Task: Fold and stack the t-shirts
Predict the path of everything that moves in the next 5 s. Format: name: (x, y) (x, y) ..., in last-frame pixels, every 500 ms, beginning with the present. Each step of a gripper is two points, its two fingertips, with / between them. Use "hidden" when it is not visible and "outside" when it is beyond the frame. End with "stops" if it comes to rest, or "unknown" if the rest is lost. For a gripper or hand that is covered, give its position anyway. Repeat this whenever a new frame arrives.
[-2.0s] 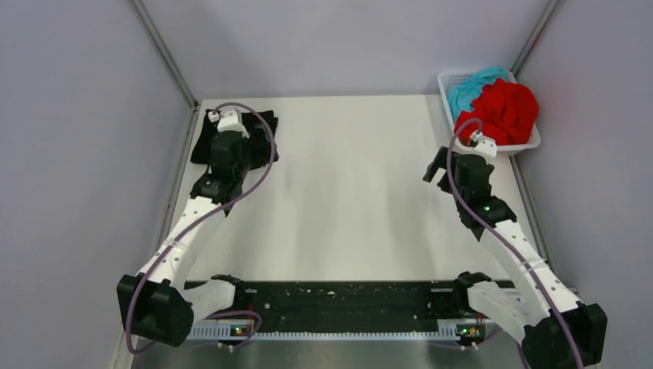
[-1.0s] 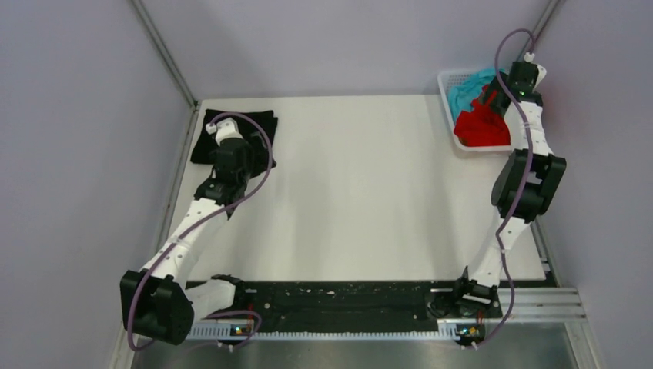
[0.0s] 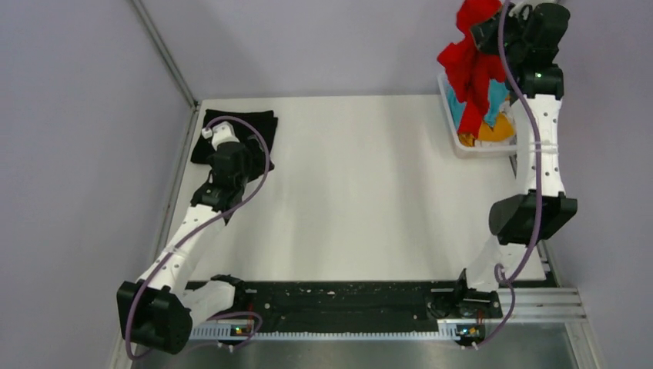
red t-shirt: (475, 59) (344, 108) (327, 183) (331, 200) (332, 200) (333, 200) (336, 164) (344, 123) (358, 125) (357, 100) (346, 105)
robot's left gripper: (241, 168)/(267, 156) (225, 171)/(252, 156) (230, 202)/(256, 185) (251, 253)/(272, 234) (279, 238)/(280, 237) (275, 224)/(275, 224) (270, 183)/(270, 183) (229, 79)/(229, 79) (214, 78)/(214, 78) (236, 32)/(236, 32) (206, 62)/(206, 62)
robot's right gripper: (471, 28)/(472, 29) (360, 41)/(361, 41) (404, 175)/(428, 183) (393, 179)/(421, 182) (392, 186)/(421, 188) (383, 166)/(400, 167) (392, 150)/(392, 150) (455, 70)/(456, 70) (448, 110)/(449, 111) (425, 27)/(426, 27) (430, 48)/(431, 47)

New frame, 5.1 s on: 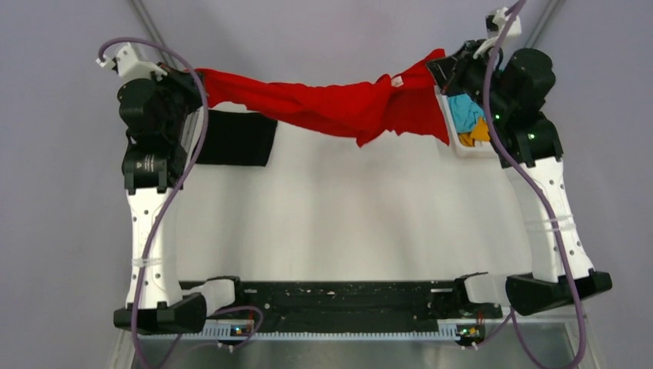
red t-shirt: (343, 106) (359, 114) (339, 115) (347, 194) stops
robot's left gripper: (198, 72)/(198, 72) (219, 53)/(219, 53) (227, 100)/(227, 100) (234, 211)/(256, 193) (333, 218)/(357, 225) (361, 238)/(371, 242) (353, 227)/(353, 227) (351, 206)/(357, 208) (363, 235)/(379, 242) (371, 237)/(378, 239) (350, 229)/(350, 229)
robot's right gripper: (430, 59)/(431, 59) (424, 47)/(425, 47) (424, 108)/(424, 108) (407, 204)/(435, 212) (402, 204)/(427, 217) (399, 214)/(422, 227) (399, 222)/(416, 232) (402, 222)/(412, 228) (402, 223)/(412, 228) (404, 227)/(414, 231) (408, 230)/(414, 233)

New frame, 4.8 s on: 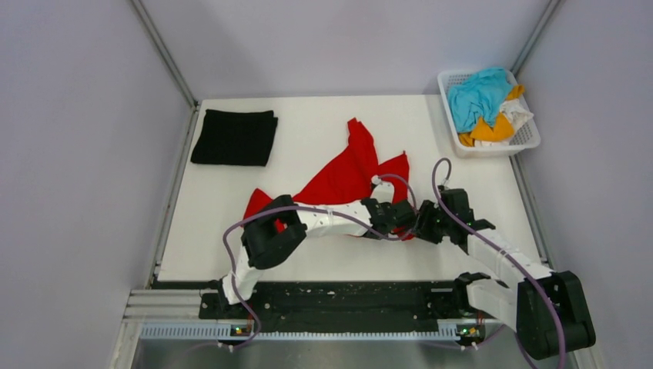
red t-shirt: (345, 193) (349, 193) (335, 192) (346, 169) (361, 149) (377, 189) (373, 189) (370, 189) (369, 189) (360, 183) (368, 181)
robot's left gripper: (367, 230)/(367, 230) (318, 190)/(318, 190) (238, 150)/(238, 150) (172, 98)/(172, 98) (156, 101)/(156, 101) (254, 162)/(254, 162) (261, 180)/(261, 180) (259, 183)/(259, 183) (258, 185)/(258, 185) (255, 165)/(255, 165) (231, 89)/(231, 89)
robot's right gripper: (406, 229)/(414, 233) (413, 229)/(413, 229) (430, 183)/(431, 183) (487, 113)/(488, 114) (540, 86)/(541, 86) (428, 102)/(439, 104) (370, 179)/(399, 172) (362, 257)/(384, 247) (372, 256)/(379, 254) (399, 193)/(400, 193) (475, 96)/(476, 96)

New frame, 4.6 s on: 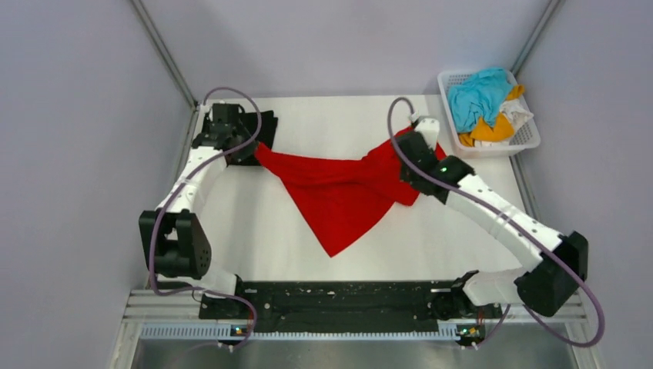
red t-shirt: (355, 181) (372, 181) (388, 181) (367, 199) (349, 215) (356, 221) (356, 220) (356, 216) (356, 210) stops
robot's left gripper: (254, 148)/(254, 148) (221, 80)/(221, 80) (141, 102)/(141, 102) (195, 51)/(195, 51) (261, 149)/(277, 139) (264, 137)/(285, 123) (284, 175)/(306, 164) (280, 189)/(302, 178) (278, 191)/(300, 180) (275, 190)/(298, 179) (280, 158)/(303, 146)
robot's right gripper: (411, 168)/(412, 168) (492, 84)/(493, 84) (582, 53)/(583, 52) outside (411, 109)/(416, 108) (389, 122)/(417, 122) (362, 144)/(385, 152) (357, 123)/(378, 132) (352, 98)/(375, 100) (360, 121)/(384, 119) (372, 147)/(398, 148)

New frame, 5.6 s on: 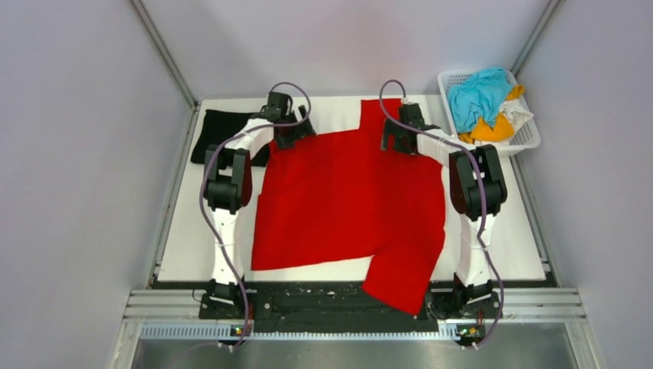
red t-shirt: (358, 203) (370, 188) stops
robot's left gripper: (295, 146)/(316, 136) (311, 124)/(329, 113) (313, 117)/(330, 107) (288, 121)/(312, 111) (259, 230)/(283, 216) (263, 239)/(275, 230) (267, 235)/(274, 231) (274, 230)/(274, 230) (261, 232)/(261, 232) stops
robot's right gripper: (386, 148)/(411, 151) (401, 133)/(426, 139) (400, 133)/(425, 138) (412, 129)/(442, 137) (431, 175)/(460, 188) (430, 180)/(459, 192) (434, 184)/(463, 196) (435, 192)/(465, 205) (398, 236)/(427, 236) (415, 285)/(434, 283) (413, 284)/(417, 284)

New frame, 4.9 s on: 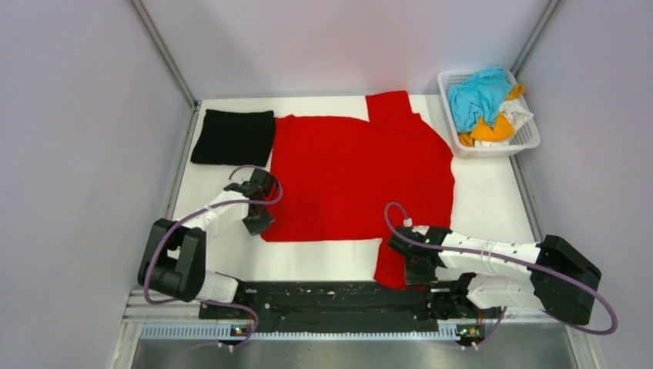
red t-shirt: (366, 184) (366, 186) (366, 195) (364, 189) (363, 181) (362, 175) stops
robot's left gripper: (262, 232)/(262, 232) (261, 232)/(261, 232) (258, 248)/(258, 248) (271, 220)/(271, 220) (265, 197)/(265, 197) (262, 191)/(262, 191) (263, 190)/(263, 190) (252, 194)/(269, 182) (245, 190)/(268, 173) (247, 199)/(270, 183) (246, 199)/(270, 184)
robot's right gripper: (412, 284)/(419, 284) (415, 282)/(416, 282) (430, 300)/(430, 300) (413, 240)/(414, 240) (420, 204)/(421, 204) (418, 183)/(419, 183) (418, 172)/(419, 172) (407, 167)/(414, 166) (387, 169)/(414, 174) (388, 184)/(407, 185) (397, 184)/(398, 184)

